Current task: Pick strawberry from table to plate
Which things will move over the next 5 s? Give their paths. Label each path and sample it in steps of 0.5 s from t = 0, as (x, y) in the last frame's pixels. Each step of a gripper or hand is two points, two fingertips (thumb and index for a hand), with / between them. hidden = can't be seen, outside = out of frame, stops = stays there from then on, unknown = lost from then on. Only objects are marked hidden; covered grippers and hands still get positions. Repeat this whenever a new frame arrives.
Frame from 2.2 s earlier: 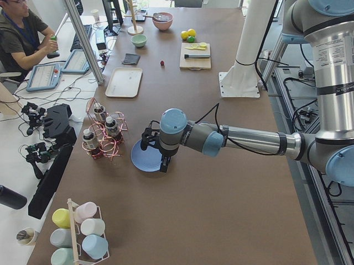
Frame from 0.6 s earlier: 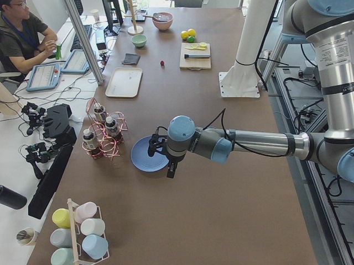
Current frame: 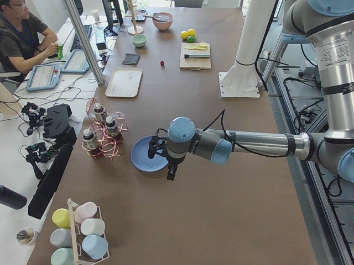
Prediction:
robot's left gripper: (170, 177)/(174, 158) (171, 179)/(174, 160) (173, 181)/(176, 162) (178, 185)/(180, 166) (176, 186)/(179, 167) (166, 180)/(170, 162) (153, 175)/(157, 159) (150, 180)/(154, 165) (150, 181)/(153, 166) stops

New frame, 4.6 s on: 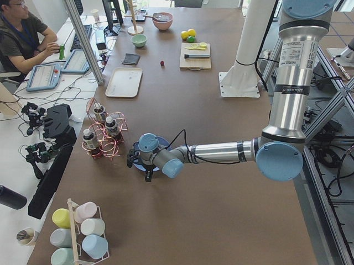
blue plate: (150, 153) (150, 153) (151, 153) (152, 148) (157, 124) (163, 101) (171, 84) (174, 81) (176, 81) stops
hand on the left: (56, 45)/(60, 46) (59, 47)/(63, 49) (61, 49)/(66, 51) stops
robot's left gripper: (149, 179)/(152, 167) (150, 179)/(152, 168) (150, 175)/(151, 170) (150, 166)/(150, 165) (150, 147)/(150, 146) (161, 114)/(161, 114) (172, 95)/(172, 94) (175, 93)/(175, 92) (177, 92)/(177, 92) (178, 94)/(178, 89) (178, 95)/(177, 86)
robot's right gripper: (181, 1)/outside (181, 1)/outside (181, 1)/outside (180, 1)/outside (179, 3)/outside (174, 10)/(173, 6) (171, 19)/(172, 15) (171, 36)/(172, 32) (169, 50)/(170, 45) (163, 58)/(164, 53) (161, 63)/(162, 58)

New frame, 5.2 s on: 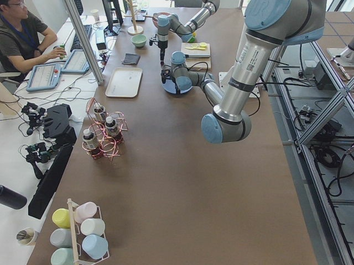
red strawberry: (162, 63) (164, 66) (167, 69) (169, 72) (174, 78) (177, 82) stops
robot's left gripper: (177, 95)/(177, 86) (176, 94)/(175, 85) (166, 97)/(166, 87) (151, 116)/(154, 104) (148, 127)/(152, 114) (148, 127)/(153, 114) (148, 127)/(153, 114) (143, 129)/(148, 116) (136, 139)/(142, 125) (138, 156)/(144, 139) (146, 169)/(151, 152)
robot's right gripper: (162, 64)/(162, 59) (162, 64)/(162, 62) (160, 63)/(160, 61) (168, 72)/(169, 70) (176, 81)/(177, 79) (177, 83)/(177, 81) (174, 82)/(176, 76) (164, 52)/(166, 47) (164, 23)/(164, 18) (170, 5)/(169, 1) (173, 1)/outside

